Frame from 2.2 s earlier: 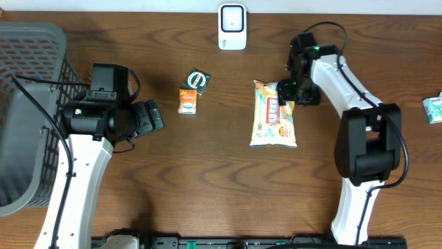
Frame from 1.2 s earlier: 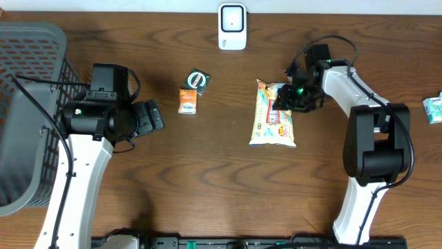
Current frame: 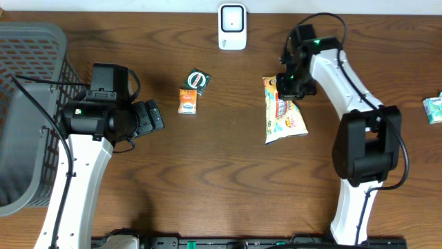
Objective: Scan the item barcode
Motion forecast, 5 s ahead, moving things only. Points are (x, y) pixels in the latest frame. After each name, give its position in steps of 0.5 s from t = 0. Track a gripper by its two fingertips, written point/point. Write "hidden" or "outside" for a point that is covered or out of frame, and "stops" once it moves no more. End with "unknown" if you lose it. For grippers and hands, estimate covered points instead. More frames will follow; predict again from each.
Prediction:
yellow snack bag: (284, 109) (289, 106) (301, 102) (302, 107) (282, 115) (274, 116) stops
robot's right gripper: (286, 98)/(286, 98) (289, 92)/(289, 92) (302, 82)/(302, 82) (304, 94)/(304, 94) (254, 103)/(264, 99) (260, 99)/(282, 92) (277, 89)/(303, 90) (270, 101)/(291, 102) (266, 97)/(288, 98) (245, 94)/(276, 85) (245, 108)/(274, 98)

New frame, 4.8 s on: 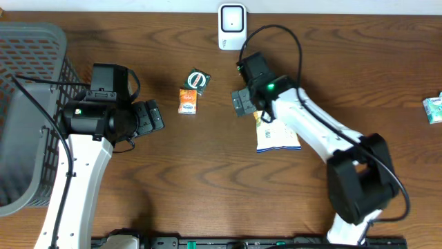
yellow snack bag: (273, 117) (273, 117) (265, 114) (256, 112) (265, 118) (285, 121) (298, 122) (298, 122) (298, 122) (298, 122) (292, 121)
robot's right gripper: (241, 102)/(271, 92) (253, 109)/(275, 101) (264, 104)/(264, 104) (244, 100)/(244, 100) (256, 109)/(260, 110) (283, 108)/(290, 112) (312, 105)/(325, 108) (293, 104)/(322, 108) (299, 96)/(322, 102) (292, 104)/(309, 109) (286, 110)/(288, 111)

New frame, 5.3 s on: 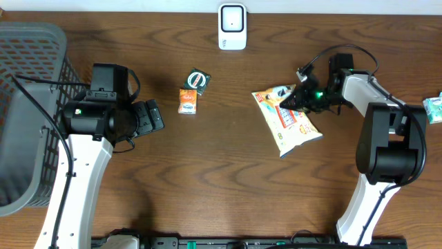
yellow snack bag: (287, 119) (269, 77) (250, 47) (244, 22) (243, 9) (244, 7) (244, 8) (305, 10) (357, 47) (409, 83) (419, 91)
robot's right gripper: (281, 105)/(281, 105) (272, 49)/(272, 49) (249, 27)/(249, 27) outside outside outside outside outside (408, 31)/(408, 31) (397, 56)/(431, 67) (336, 40)/(357, 49)

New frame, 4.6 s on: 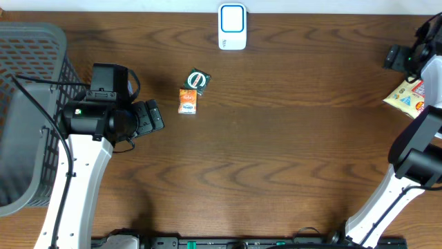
small orange packet: (187, 101) (187, 101) (187, 101) (187, 101) (187, 101) (187, 101) (187, 101) (187, 101) (192, 100) (197, 99) (196, 100)
robot's right gripper: (390, 58)/(420, 69) (319, 39)/(338, 48) (230, 61)/(252, 59) (188, 90)/(214, 85) (195, 87)/(211, 88) (189, 98)/(206, 98) (191, 104)/(204, 104) (189, 104)/(200, 104) (195, 105)/(196, 105) (208, 99)/(208, 99) (204, 99)/(213, 101)

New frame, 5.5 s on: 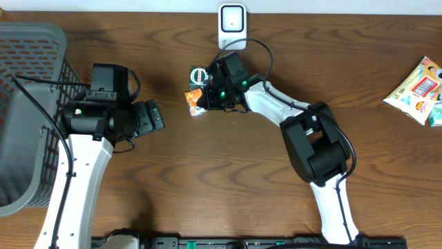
small orange packet: (195, 102) (208, 94) (242, 76) (257, 68) (254, 70) (251, 71) (249, 72) (246, 73) (244, 73) (251, 69) hidden
robot's right gripper: (200, 104)/(200, 104) (211, 97)/(211, 97) (243, 78)/(243, 78) (273, 67)/(273, 67) (254, 73)/(254, 73) (254, 73)/(254, 73) (254, 73)/(254, 73) (249, 75)/(249, 75) (248, 76)/(248, 76) (250, 78)/(250, 78) (251, 36)/(251, 36)

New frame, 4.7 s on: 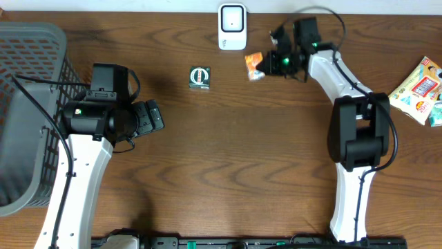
robot's right gripper: (258, 67)/(258, 67) (243, 18)/(243, 18) (241, 4)/(241, 4) (244, 0)/(244, 0) (246, 15)/(246, 15) (240, 17)/(240, 17) (257, 19)/(257, 19) (337, 21)/(337, 21) (423, 65)/(423, 65) outside outside

